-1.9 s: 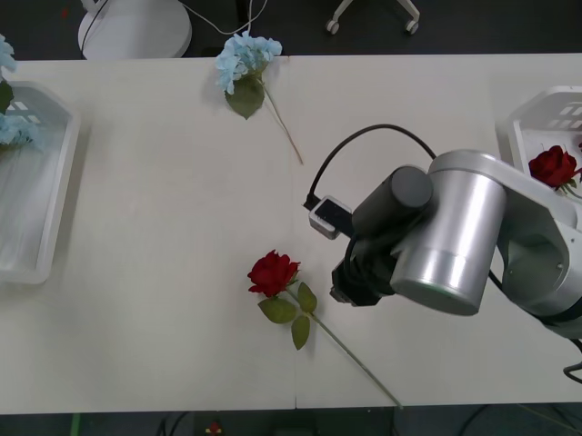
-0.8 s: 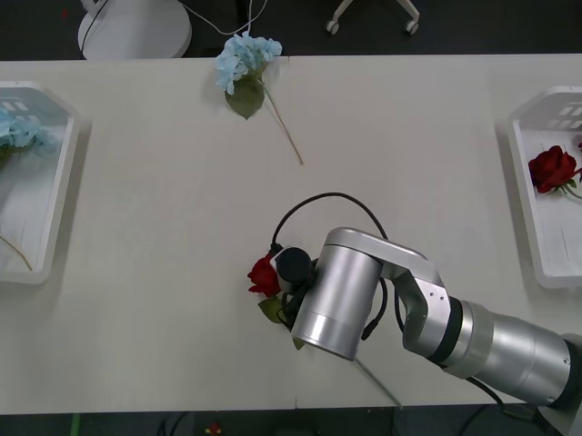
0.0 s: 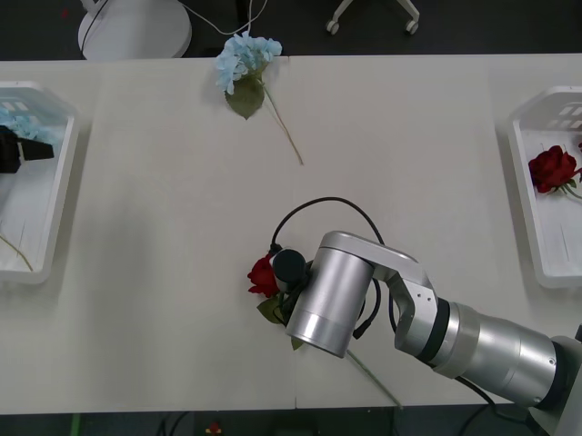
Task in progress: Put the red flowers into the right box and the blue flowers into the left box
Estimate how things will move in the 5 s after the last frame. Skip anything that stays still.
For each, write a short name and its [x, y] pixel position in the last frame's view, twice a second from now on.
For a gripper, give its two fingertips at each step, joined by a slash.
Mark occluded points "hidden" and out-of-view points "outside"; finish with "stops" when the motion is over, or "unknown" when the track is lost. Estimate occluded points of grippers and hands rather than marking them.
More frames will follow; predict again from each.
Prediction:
red rose: [309, 313] [308, 314] [314, 311] [316, 306] [327, 288] [375, 241] [389, 236] [399, 232] [399, 232] [400, 234] [424, 205]
robot's left gripper: [51, 150]/[4, 159] [166, 102]/[124, 116] [243, 87]/[200, 83] [262, 101]/[219, 91] [259, 104]/[216, 93] [283, 113]/[241, 107] [303, 130]/[261, 123] [319, 158]/[278, 147] [318, 168]/[281, 155] [302, 162]/[292, 158] [287, 156]/[287, 156]
robot's right gripper: [296, 325]/[334, 292] [297, 324]/[334, 290] [309, 313]/[322, 302] [316, 303]/[316, 302] [319, 283]/[319, 282] [378, 228]/[379, 227] [393, 228]/[418, 226] [382, 234]/[428, 229] [383, 238]/[427, 231] [398, 244]/[413, 241] [407, 237]/[407, 237]

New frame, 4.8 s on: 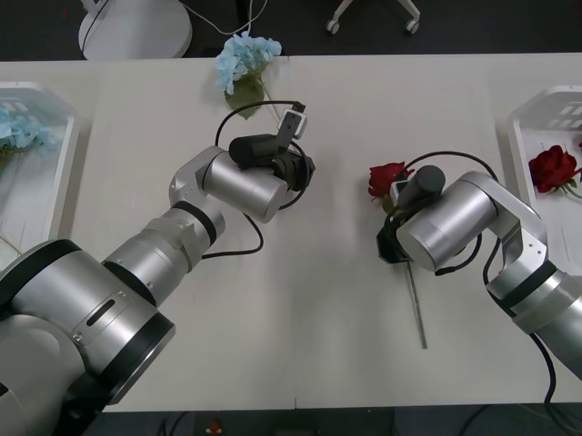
red rose: [401, 235] [459, 160] hidden hidden hidden [577, 184] stops
robot's left gripper: [296, 160]/[296, 160] [278, 152]/[276, 151] [310, 138]/[277, 150] [318, 146]/[282, 153] [294, 135]/[257, 147] [255, 79]/[219, 99] [258, 99]/[221, 108] [254, 101]/[216, 107] [241, 74]/[199, 87] [180, 101]/[136, 118] [166, 132]/[123, 146]
robot's right gripper: [401, 247]/[402, 246] [439, 180]/[440, 180] outside outside [577, 176]/outside [549, 130]/outside [458, 140]/[490, 123] [394, 144]/[430, 124] [323, 143]/[362, 126] [288, 168]/[326, 150] [279, 175]/[316, 158]

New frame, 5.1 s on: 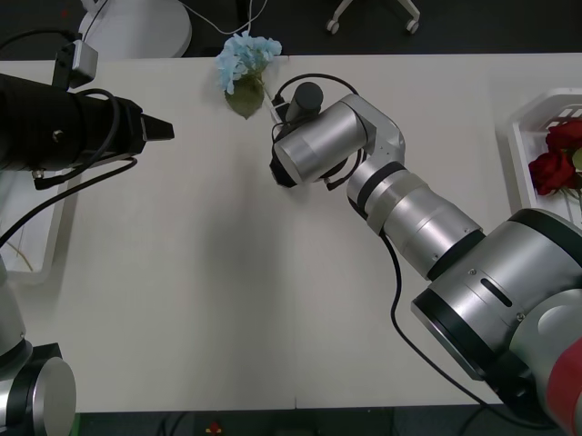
blue hydrangea: [256, 87] [256, 87] [256, 87] [256, 87] [258, 93] [268, 120] [279, 147] [299, 164] stops
robot's left gripper: [166, 132]/[123, 146] [165, 128]/[122, 143] [166, 134]/[126, 150] [166, 132]/[125, 148] [166, 132]/[125, 148] [165, 132]/[125, 147] [162, 133]/[122, 149] [161, 133]/[121, 149] [162, 132]/[121, 148] [169, 141]/[126, 140] [169, 149]/[130, 137]
robot's right gripper: [278, 174]/[315, 157] [273, 169]/[310, 154] [271, 169]/[307, 156] [269, 169]/[304, 158] [279, 166]/[293, 162] [292, 172]/[292, 172] [338, 226]/[338, 226] [428, 248]/[443, 245] [351, 166]/[390, 158] [310, 166]/[349, 149] [284, 172]/[324, 158]

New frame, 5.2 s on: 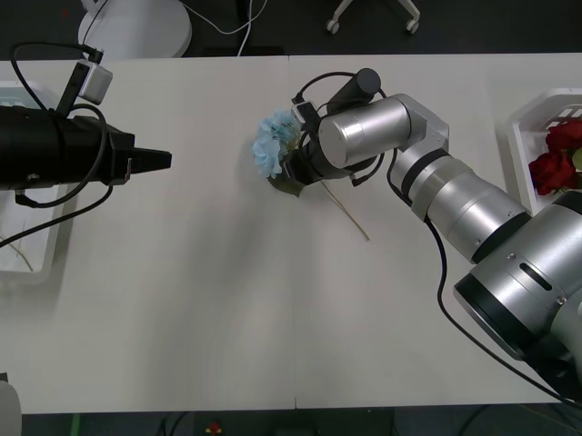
blue hydrangea: [299, 164] [299, 164] [293, 161] [289, 138] [268, 74] [231, 48] [195, 53] [160, 64] [146, 66] [141, 64] [72, 67]
robot's left gripper: [167, 157]/[135, 141] [156, 164]/[128, 144] [155, 161]/[127, 142] [155, 160]/[127, 141] [145, 169]/[126, 159] [187, 205]/[173, 186] [231, 189]/[214, 181] [250, 150]/[233, 147] [239, 144]/[239, 144] [232, 140]/[232, 140] [135, 152]/[135, 152]
robot's right gripper: [285, 176]/[324, 161] [290, 178]/[317, 166] [302, 175]/[309, 171] [299, 149]/[299, 149] [280, 80]/[281, 80] [247, 35]/[247, 35] [194, 63]/[194, 63] [161, 74]/[161, 74] [156, 71]/[156, 71] [148, 76]/[173, 63] [264, 107]/[282, 76]

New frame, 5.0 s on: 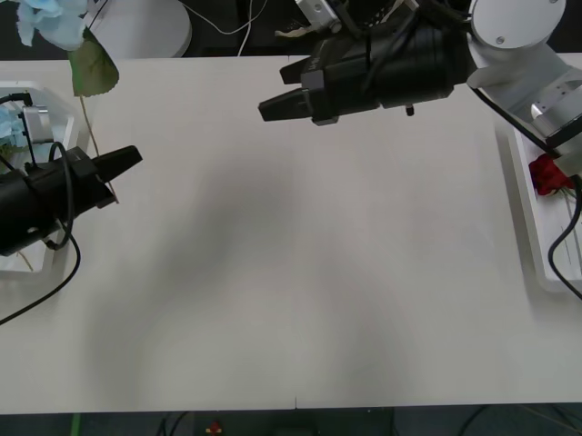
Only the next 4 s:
blue hydrangea: [72, 67] [14, 68] hidden hidden hidden [18, 213] stops
robot's left gripper: [135, 152]/[135, 152] [19, 149]/[18, 149] outside outside outside outside [28, 161]/outside [132, 190]/[106, 159] [176, 173]/[157, 131]
robot's right gripper: [264, 107]/[282, 76] [400, 150]/[396, 100] [435, 163]/[430, 113] [424, 155]/[422, 105] stops

